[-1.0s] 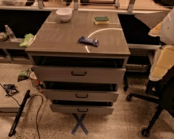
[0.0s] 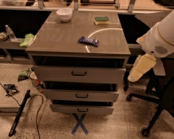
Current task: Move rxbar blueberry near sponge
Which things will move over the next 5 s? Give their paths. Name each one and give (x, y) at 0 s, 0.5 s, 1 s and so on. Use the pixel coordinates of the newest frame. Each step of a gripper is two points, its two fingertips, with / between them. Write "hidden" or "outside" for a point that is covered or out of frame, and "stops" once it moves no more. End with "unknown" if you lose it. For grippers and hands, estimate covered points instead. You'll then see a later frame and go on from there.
blue rxbar snack bar: (89, 42) (89, 42) (89, 42) (89, 42) (89, 42) (89, 42) (89, 42) (88, 42) (88, 42) (94, 31) (95, 28)
robot gripper with yellow fingers: (131, 80)/(137, 41) (118, 73)/(127, 40) (111, 65)/(125, 37) (104, 56)/(121, 33) (97, 50)/(114, 32) (91, 45)/(107, 31) (87, 45)/(101, 32) (84, 44)/(94, 34) (85, 43)/(86, 39) (91, 32)/(92, 28) (91, 29)/(93, 24)

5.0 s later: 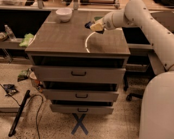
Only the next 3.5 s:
blue rxbar snack bar: (95, 28) (97, 25) (101, 21) (104, 21) (105, 20) (106, 26) stops
robot gripper with yellow fingers: (91, 29)/(93, 24) (94, 26)/(95, 23) (97, 22)/(99, 18) (101, 21)/(103, 18) (103, 20)/(105, 17) (99, 21)/(109, 15) (100, 21)/(113, 13) outside

